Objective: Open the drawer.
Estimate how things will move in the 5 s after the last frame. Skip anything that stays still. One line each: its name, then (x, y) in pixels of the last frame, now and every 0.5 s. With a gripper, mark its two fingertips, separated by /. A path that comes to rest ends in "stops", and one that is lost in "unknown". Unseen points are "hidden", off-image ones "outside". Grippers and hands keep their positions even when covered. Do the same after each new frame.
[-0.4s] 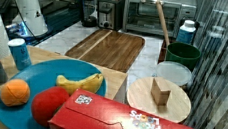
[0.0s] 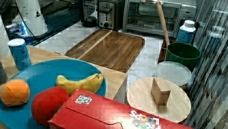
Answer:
robot gripper: outside outside outside (92, 13)/(107, 9) (88, 22)/(100, 16) (78, 30)/(93, 23) (77, 39)/(91, 32) (79, 49)/(91, 41) (78, 58)/(90, 50) (73, 65)/(85, 57) (71, 67)/(85, 59)

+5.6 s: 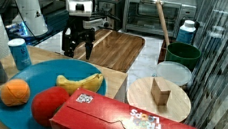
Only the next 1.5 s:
robot gripper: (72, 66)/(88, 60) (82, 59)/(95, 54) (92, 51)/(103, 47) (102, 44)/(111, 41)

